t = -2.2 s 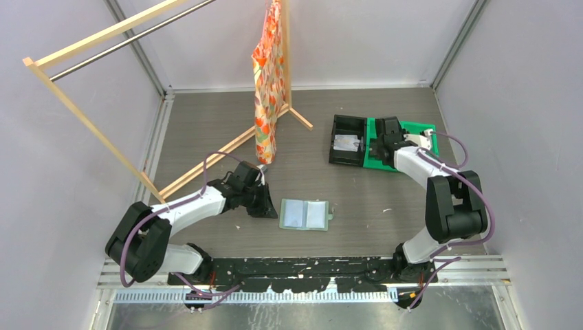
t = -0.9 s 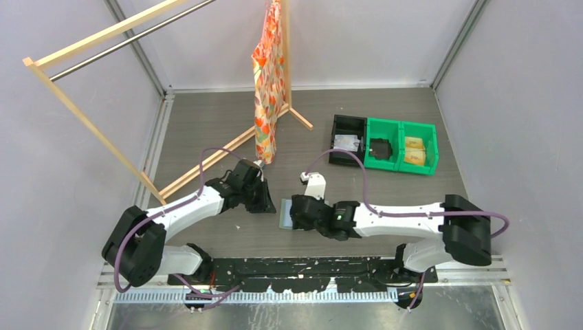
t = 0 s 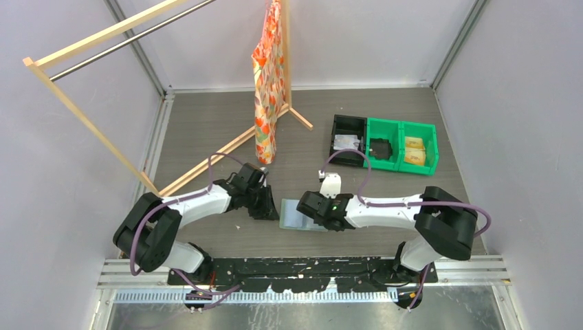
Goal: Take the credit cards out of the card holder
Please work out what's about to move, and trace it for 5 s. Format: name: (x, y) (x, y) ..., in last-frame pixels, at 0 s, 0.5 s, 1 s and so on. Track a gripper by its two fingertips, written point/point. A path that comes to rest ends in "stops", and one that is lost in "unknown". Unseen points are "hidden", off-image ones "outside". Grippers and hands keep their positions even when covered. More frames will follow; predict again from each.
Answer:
pale green card holder: (304, 214) (304, 214) (306, 213) (309, 212) (309, 212) (309, 213) (311, 216) (316, 222) stops
robot's left gripper: (275, 218)/(278, 217) (281, 218)/(286, 217) (288, 218)/(290, 217) (293, 212)/(294, 212) (293, 211)/(293, 211) (292, 212)/(292, 212) (292, 212)/(292, 212) (291, 213)/(293, 212) (291, 214)/(293, 213) (302, 213)/(305, 213) (302, 215)/(306, 214)
robot's right gripper: (320, 215)/(327, 215) (323, 214)/(327, 215) (323, 214)/(327, 215) (321, 213)/(330, 214) (305, 209)/(318, 210) (291, 202)/(305, 204) (295, 203)/(303, 204) (303, 204)/(310, 205) (312, 206)/(320, 207) (331, 217)/(333, 218) (331, 217)/(332, 217)

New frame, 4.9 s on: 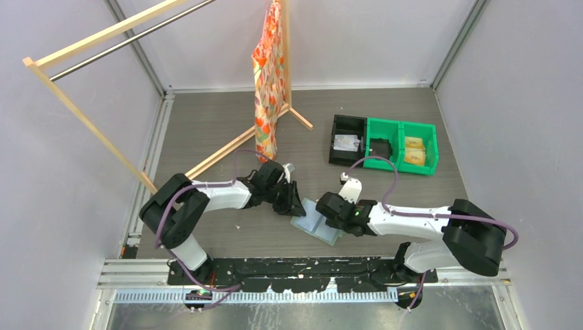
pale green card holder: (318, 222) (318, 222) (318, 223) (317, 224) (323, 229) (323, 230) stops
robot's left gripper: (301, 215)/(306, 214) (312, 217)/(315, 216) (314, 217)/(315, 217) (316, 219)/(317, 219) (318, 222)/(319, 222) (322, 228)/(323, 228) (322, 228)/(325, 228) stops
robot's right gripper: (331, 217)/(332, 218) (329, 216)/(330, 216) (333, 218)/(335, 219) (333, 211)/(340, 214) (336, 223)/(337, 224) (331, 221)/(332, 222) (339, 225)/(340, 226) stops

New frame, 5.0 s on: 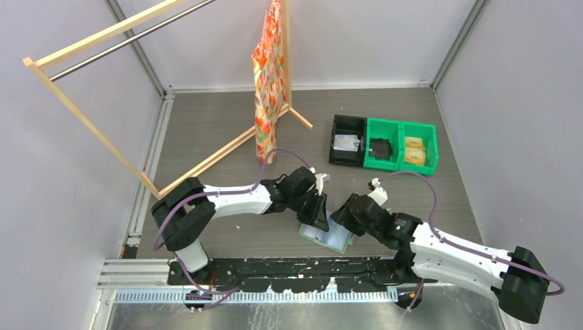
pale green card holder: (327, 232) (327, 232) (327, 232) (327, 232) (327, 232) (326, 231) (322, 227) (322, 224) (322, 222) (323, 219) (324, 217)
white credit card: (316, 228) (316, 228) (316, 228) (316, 228) (317, 227) (319, 226) (317, 222) (318, 219) (318, 217) (320, 213) (319, 212)
robot's left gripper: (326, 229)/(329, 230) (326, 229)/(329, 230) (326, 229)/(329, 230) (325, 230)/(328, 231) (324, 230)/(327, 231) (321, 228)/(321, 228) (317, 226)/(317, 226) (317, 220)/(317, 220) (315, 218)/(315, 218) (316, 214)/(316, 214) (316, 212)/(316, 212)
robot's right gripper: (332, 217)/(342, 222) (329, 216)/(339, 222) (331, 218)/(340, 224) (335, 216)/(346, 223) (344, 218)/(349, 221) (333, 224)/(340, 229) (328, 223)/(334, 228) (325, 220)/(330, 226) (323, 217)/(327, 223) (323, 213)/(325, 218) (326, 215)/(327, 216)

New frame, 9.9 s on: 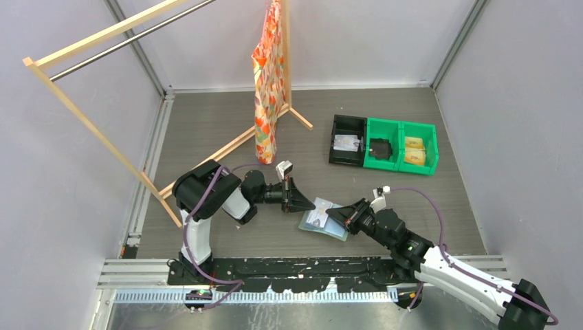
pale green card holder: (325, 220) (327, 221) (329, 222) (327, 222) (326, 222) (326, 221) (325, 220) (325, 220) (316, 213) (301, 209) (301, 213)
white credit card: (319, 213) (322, 215) (323, 218) (322, 216) (322, 215) (322, 215) (322, 214) (322, 214) (327, 214) (338, 207) (367, 180)
robot's left gripper: (315, 206)/(315, 206) (309, 202)/(309, 202) (307, 206)/(308, 202) (310, 215)/(312, 209) (313, 217)/(315, 212) (311, 213)/(313, 208) (314, 212)/(315, 210) (315, 211)/(315, 211) (312, 208)/(312, 208) (302, 205)/(302, 205) (304, 208)/(304, 208)
robot's right gripper: (327, 212)/(327, 212) (329, 213)/(329, 213) (330, 216)/(330, 216) (329, 214)/(329, 214) (329, 214)/(329, 214) (329, 213)/(329, 213) (329, 213)/(329, 213) (330, 213)/(330, 213) (332, 212)/(332, 212) (339, 219)/(339, 219) (368, 184)/(368, 184)

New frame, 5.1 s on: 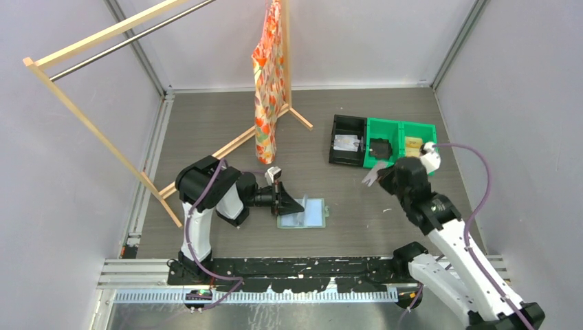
white credit card: (373, 174) (377, 149) (355, 138) (346, 142) stops
robot's left gripper: (304, 209)/(304, 209) (307, 212)/(307, 212) (309, 215)/(309, 214) (309, 216)/(309, 216) (308, 218)/(308, 217) (308, 221)/(310, 217) (312, 220)/(315, 214) (295, 212)/(300, 210) (286, 224)/(291, 222) (295, 226)/(300, 225) (286, 218)/(297, 217)
robot's right gripper: (380, 173)/(380, 173) (389, 145)/(389, 146) (363, 126)/(363, 126) (357, 132)/(357, 132) (349, 133)/(350, 139) (352, 128)/(355, 140) (341, 158)/(347, 164) (314, 207)/(318, 208) (316, 216)/(320, 217) (312, 214)/(315, 215) (313, 214)/(315, 215)

